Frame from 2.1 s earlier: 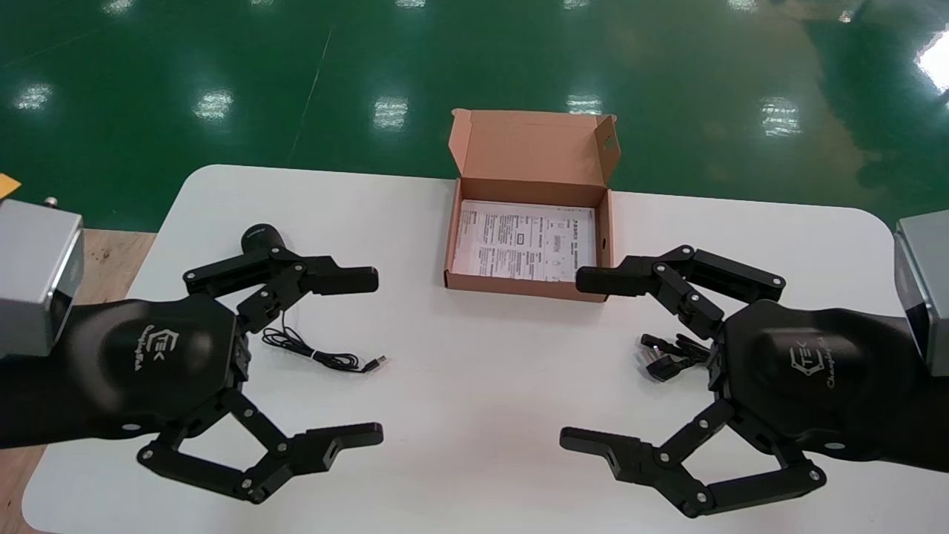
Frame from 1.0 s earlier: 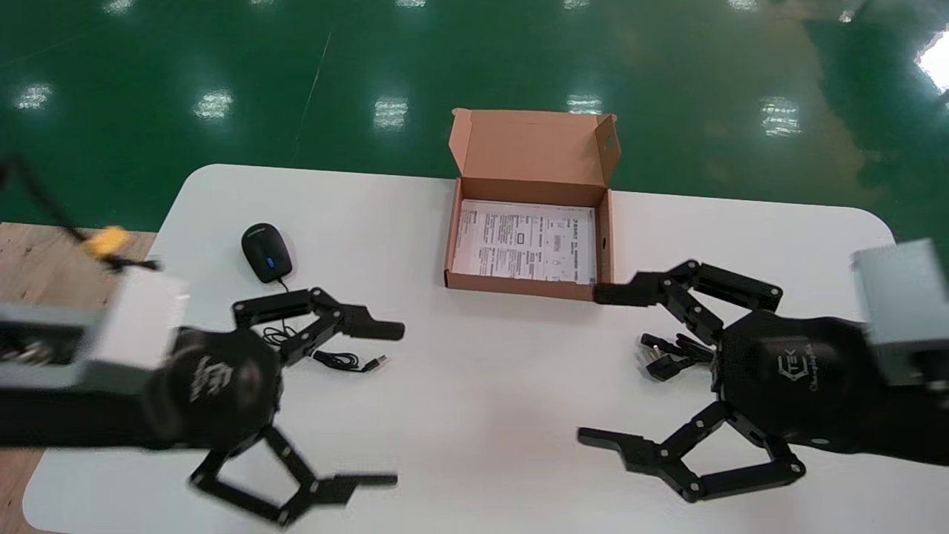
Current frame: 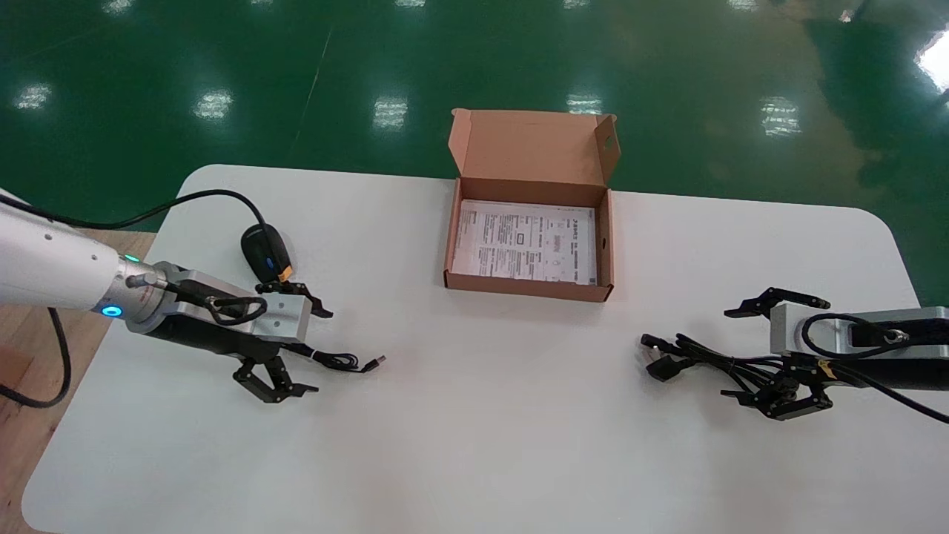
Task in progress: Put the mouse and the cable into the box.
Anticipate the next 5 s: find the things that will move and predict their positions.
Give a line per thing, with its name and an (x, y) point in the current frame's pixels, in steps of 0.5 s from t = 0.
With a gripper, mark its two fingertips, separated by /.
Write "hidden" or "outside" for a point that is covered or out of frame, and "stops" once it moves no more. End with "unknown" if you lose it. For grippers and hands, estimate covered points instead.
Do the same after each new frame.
black wired mouse: (267, 252) (267, 252) (267, 252) (266, 252) (265, 252) (248, 225) hidden hidden hidden (291, 52) (456, 130)
black bundled power cable: (718, 369) (718, 369) (718, 369) (718, 365) (718, 360) (692, 251) (590, 174) (534, 185) (534, 207) (534, 228) (534, 227)
robot's left gripper: (312, 385)/(327, 328) (308, 380)/(322, 323) (310, 378)/(323, 326) (316, 370)/(326, 334) (322, 359)/(325, 346) (296, 264)/(298, 258) outside outside outside outside (475, 54)/(476, 47)
robot's right gripper: (736, 378)/(738, 316) (736, 376)/(740, 317) (734, 374)/(738, 319) (730, 365)/(732, 328) (727, 353)/(728, 340) (706, 248)/(707, 242) (581, 158)/(581, 152) (554, 178)/(554, 172) (537, 204)/(536, 198) (539, 211)/(539, 202) (648, 120)/(652, 92)

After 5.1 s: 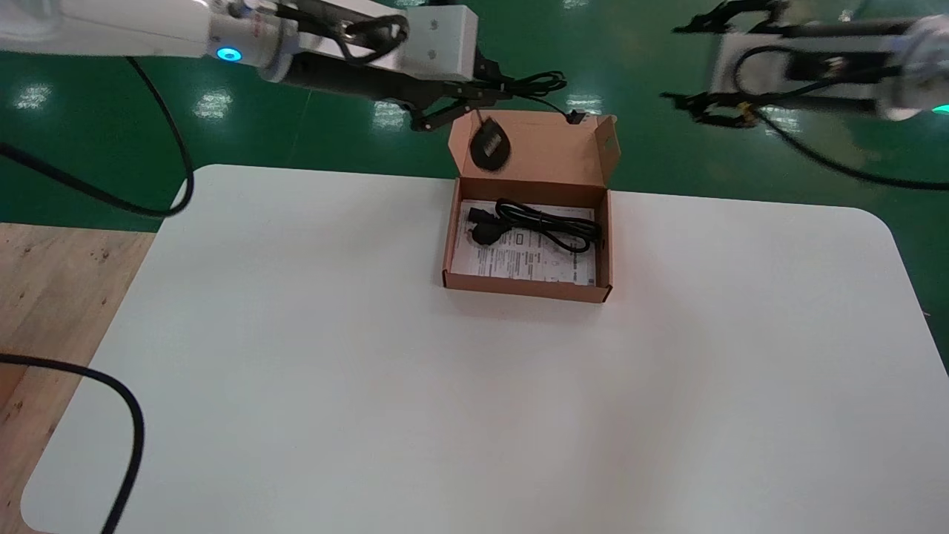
black wired mouse: (489, 145) (511, 216) (519, 230) (527, 237) (534, 243) stops
robot's left gripper: (502, 73)/(502, 66) (570, 142)/(571, 135) (545, 201)/(545, 195) (523, 231)/(522, 226) (519, 226)/(518, 221) (513, 226)/(512, 221) (513, 231)/(511, 215) (521, 260)/(512, 222) (532, 295)/(510, 241) (508, 307)/(483, 242) (441, 346)/(423, 257)
robot's right gripper: (696, 101)/(703, 66) (903, 107)/(931, 38) (927, 139)/outside (915, 150)/(943, 72) outside outside outside (947, 167)/outside (811, 174)/(844, 99) (704, 208)/(736, 134) (623, 285)/(648, 199)

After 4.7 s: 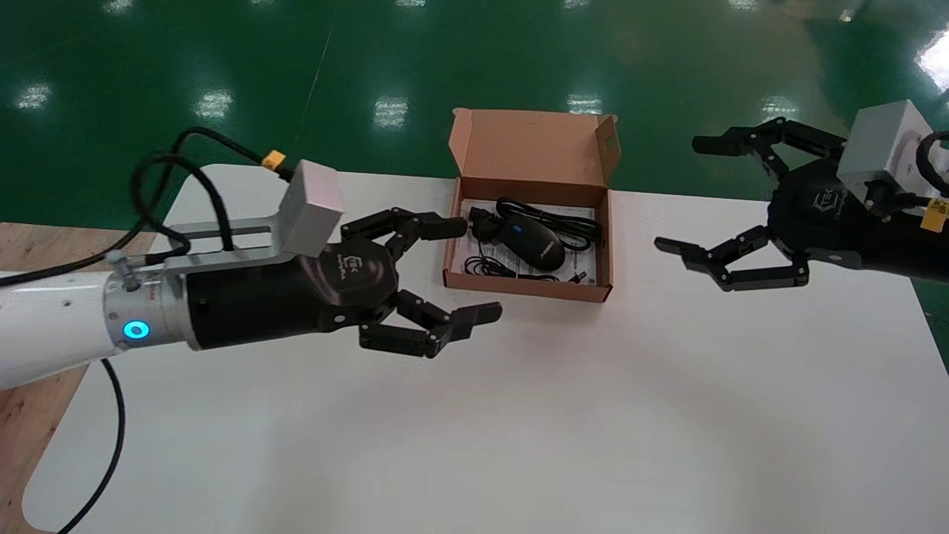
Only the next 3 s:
robot's left gripper: (486, 316)/(463, 244) (404, 383)/(393, 277) (353, 449)/(355, 316) (361, 438)/(361, 310) stops
robot's right gripper: (669, 232)/(699, 155) (600, 337)/(619, 239) (582, 437)/(588, 307) (584, 419)/(592, 296) (585, 413)/(594, 292) stops

